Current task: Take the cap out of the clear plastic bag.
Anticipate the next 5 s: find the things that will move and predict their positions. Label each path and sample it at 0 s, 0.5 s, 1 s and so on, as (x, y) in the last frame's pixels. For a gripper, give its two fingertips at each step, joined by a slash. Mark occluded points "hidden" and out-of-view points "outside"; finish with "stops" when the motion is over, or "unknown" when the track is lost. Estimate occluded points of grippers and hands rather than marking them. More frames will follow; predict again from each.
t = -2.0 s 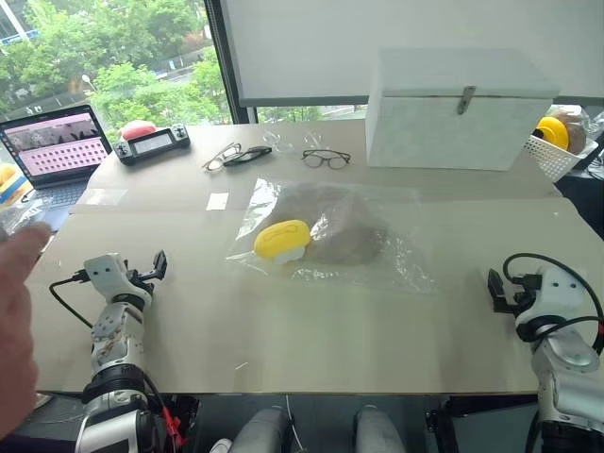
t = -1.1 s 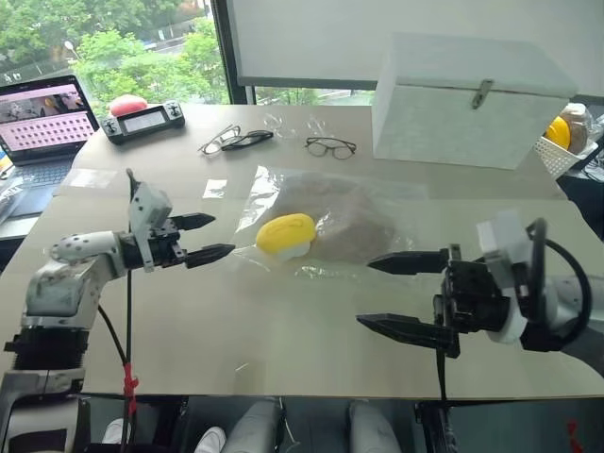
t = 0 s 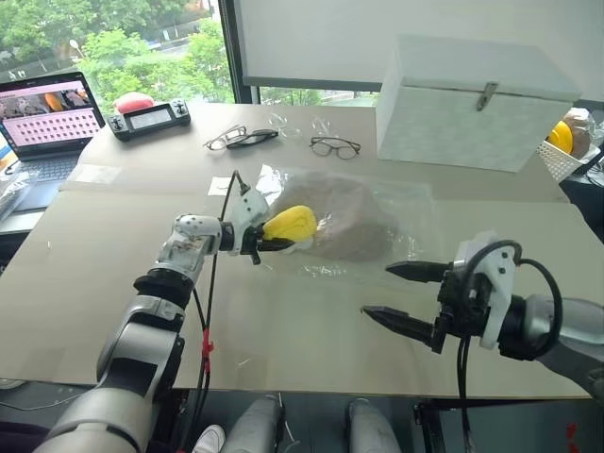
yellow oval toy: (289, 226) (228, 188) (173, 178) (177, 189) (182, 198) (183, 201) (182, 199) (190, 202) (185, 204) (183, 201) (185, 199)
clear plastic bag: (338, 227) (336, 227) (337, 226) (340, 226) (340, 227) (340, 228) (343, 227) (349, 225) (349, 220) (319, 207) (304, 221)
brown cloth cap: (333, 217) (331, 216) (333, 217) (334, 216) (335, 217) (333, 219) (337, 217) (341, 215) (341, 212) (318, 201) (310, 207)
left gripper: (281, 217)/(295, 243) (220, 182)/(241, 201) (159, 175)/(187, 184) (155, 177)/(194, 179) (192, 181)/(226, 190) (279, 225)/(286, 261) (331, 242)/(333, 283) (348, 214)/(347, 253) (343, 229)/(344, 236) (314, 215)/(314, 221) (291, 220)/(290, 225)
right gripper: (361, 309)/(385, 269) (367, 306)/(392, 270) (372, 303)/(397, 270) (375, 301)/(402, 268) (382, 295)/(410, 264) (392, 287)/(422, 260) (405, 289)/(439, 266) (406, 291)/(441, 267) (409, 293)/(444, 270) stops

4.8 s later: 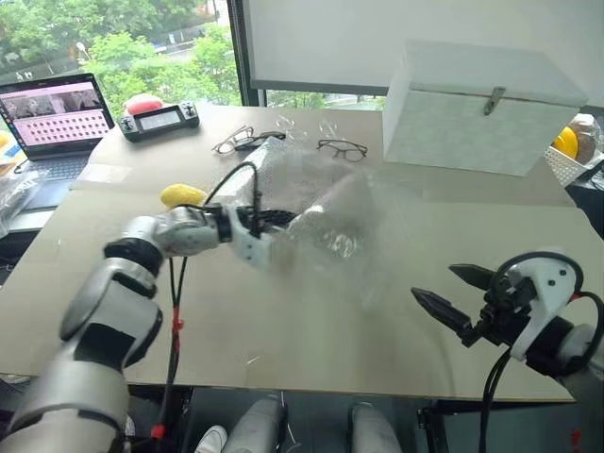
yellow oval toy: (185, 199) (184, 199) (179, 199) (172, 200) (172, 200) (169, 205) (171, 204) stops
clear plastic bag: (307, 214) (301, 231) (298, 237) (298, 232) (298, 232) (292, 234) (294, 234) (294, 235) (294, 233) (295, 227) (295, 221)
brown cloth cap: (312, 199) (305, 219) (300, 225) (298, 218) (298, 218) (291, 220) (294, 221) (294, 221) (295, 219) (297, 214) (296, 210)
left gripper: (297, 216)/(296, 222) (281, 226)/(280, 231) (260, 215)/(258, 231) (217, 181)/(229, 208) (204, 172)/(243, 181) (284, 226)/(292, 262) (301, 250)/(303, 293) (298, 266)/(300, 297) (295, 268)/(299, 302) (293, 241)/(302, 285) (285, 235)/(291, 256)
right gripper: (411, 288)/(448, 267) (408, 290)/(445, 268) (403, 290)/(439, 267) (395, 287)/(430, 264) (391, 284)/(423, 260) stops

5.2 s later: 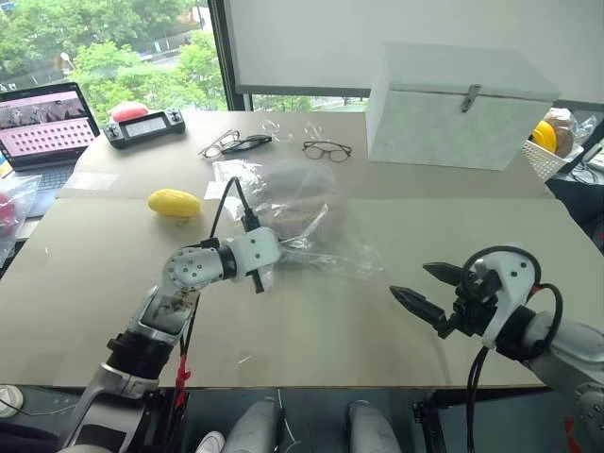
yellow oval toy: (174, 203) (172, 204) (169, 204) (165, 205) (151, 208) (144, 211) (143, 211) (143, 211) (140, 213) stops
clear plastic bag: (295, 220) (291, 215) (289, 212) (287, 210) (272, 207) (265, 209) (258, 216) (251, 218) (243, 213) (237, 209) (237, 208)
brown cloth cap: (295, 210) (292, 210) (291, 209) (290, 207) (278, 204) (270, 205) (264, 209) (257, 210) (248, 206) (242, 202) (242, 201)
left gripper: (281, 240)/(284, 245) (288, 217)/(290, 221) (298, 203)/(300, 206) (302, 197)/(303, 201) (299, 198)/(300, 202) (304, 198)/(304, 202) (305, 199)/(306, 203) (301, 199)/(302, 203) (288, 200)/(289, 204) (273, 199)/(274, 203) (273, 199)/(274, 203)
right gripper: (390, 287)/(422, 265) (368, 281)/(401, 252) (329, 274)/(360, 241) (325, 262)/(357, 234) (282, 227)/(310, 206) (263, 221)/(291, 198) (262, 232)/(286, 208) (257, 231)/(282, 206) (248, 231)/(272, 202) (236, 223)/(258, 197) (242, 215)/(251, 204)

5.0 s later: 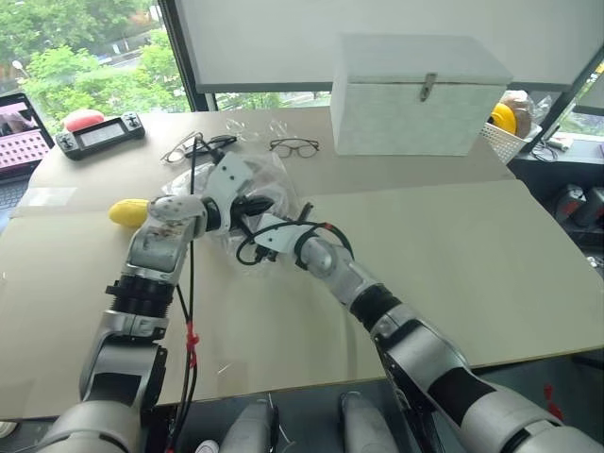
clear plastic bag: (237, 208) (279, 208) (291, 213) (289, 214) (285, 212) (282, 211) (278, 210) (281, 202) (282, 199) (282, 196) (302, 200)
brown cloth cap: (242, 201) (275, 202) (282, 205) (280, 205) (280, 204) (279, 203) (277, 202) (274, 200) (274, 199) (275, 198) (302, 201)
left gripper: (273, 199)/(274, 203) (325, 190)/(326, 193) (311, 195)/(312, 199) (311, 199)/(312, 202) (313, 199)/(314, 202) stops
right gripper: (242, 215)/(251, 204) (290, 210)/(302, 200) (312, 214)/(348, 192) (332, 241)/(368, 212) (290, 240)/(321, 211) (289, 228)/(316, 205) (289, 216)/(311, 198) (290, 210)/(303, 199) (292, 210)/(300, 202) (293, 210)/(297, 206) (333, 214)/(337, 211)

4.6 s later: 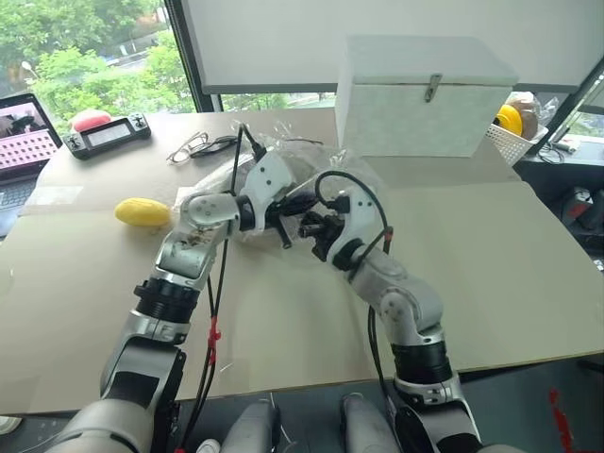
yellow oval toy: (142, 212) (144, 212) (146, 211) (148, 211) (153, 209) (156, 208) (156, 208) (153, 209) (150, 211) (147, 213) (145, 215)
clear plastic bag: (283, 196) (307, 200) (324, 206) (323, 213) (333, 210) (323, 222) (311, 226) (281, 205) (270, 204) (267, 214) (265, 219)
brown cloth cap: (277, 197) (308, 201) (333, 210) (342, 240) (365, 247) (395, 147) (496, 80) (400, 183) (371, 207) (368, 207) (365, 208)
left gripper: (318, 196)/(319, 200) (316, 202)/(317, 205) (314, 206)/(315, 209) (312, 207)/(313, 210) (312, 207)/(313, 210) (311, 208)/(312, 211) (291, 216)/(292, 220) (256, 229)/(255, 245) (245, 226)/(250, 252) (245, 208)/(261, 237) (227, 183)/(255, 199)
right gripper: (299, 211)/(303, 208) (341, 215)/(345, 211) (373, 225)/(378, 221) (374, 261)/(377, 257) (418, 296)/(422, 291) (510, 284)/(516, 277) (558, 161)/(561, 156) (427, 211)/(433, 208) (419, 236)/(433, 238) (454, 245)/(481, 254) (468, 260)/(508, 268)

